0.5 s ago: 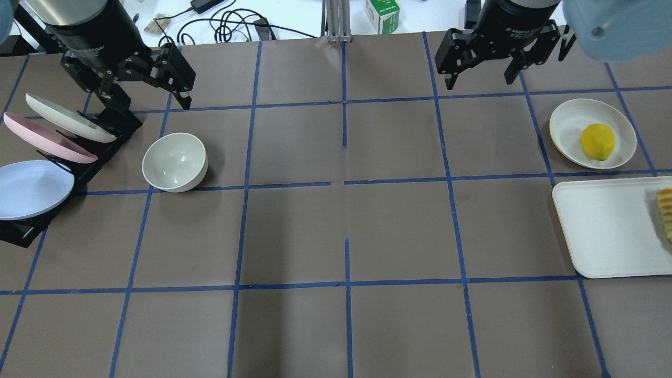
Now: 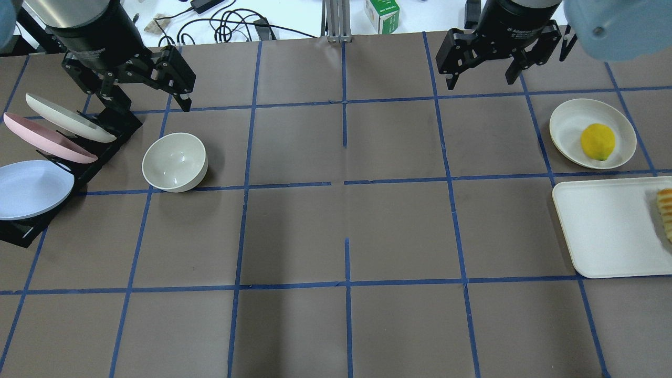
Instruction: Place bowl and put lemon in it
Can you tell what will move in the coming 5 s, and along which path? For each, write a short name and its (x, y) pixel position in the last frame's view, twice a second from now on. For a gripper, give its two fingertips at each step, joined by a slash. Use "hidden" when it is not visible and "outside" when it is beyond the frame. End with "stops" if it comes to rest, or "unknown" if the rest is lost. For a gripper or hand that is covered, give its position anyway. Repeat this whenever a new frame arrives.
white bowl: (174, 162) (174, 162) (174, 162) (174, 162) (175, 162) (179, 160) (206, 156) (278, 160) (344, 164) stops
yellow lemon: (597, 141) (597, 141) (597, 141) (597, 141) (597, 141) (598, 141) (593, 138) (571, 123) (541, 110) (441, 126) (388, 141)
robot's left gripper: (132, 108)/(187, 107) (133, 114)/(178, 114) (127, 147)/(164, 147) (130, 162)/(164, 161) (143, 172)/(167, 171) (155, 169)/(155, 169) (179, 157)/(179, 157) (275, 162)/(275, 162) (317, 176)/(317, 176) (305, 169)/(313, 166) (260, 150)/(296, 140)
robot's right gripper: (451, 85)/(506, 81) (524, 80)/(580, 73) (628, 89)/outside (626, 112)/(669, 104) (581, 136)/(616, 128) (574, 145)/(605, 138) (584, 139)/(605, 134) (590, 118)/(615, 114) (515, 109)/(543, 108) (418, 127)/(446, 126) (371, 139)/(398, 138)

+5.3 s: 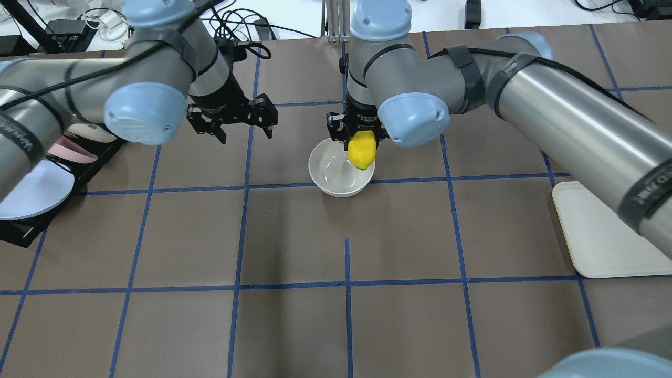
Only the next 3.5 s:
yellow lemon: (361, 149) (349, 163) (341, 173) stops
robot's left gripper: (226, 140)/(268, 134) (154, 122)/(205, 121) (136, 120)/(188, 118) stops
robot's right gripper: (346, 148)/(372, 147) (330, 164)/(354, 163) (329, 172)/(352, 171) (325, 166)/(358, 164) (334, 137)/(379, 133) (377, 119)/(430, 117) (445, 98)/(501, 95) (470, 98)/(526, 95)

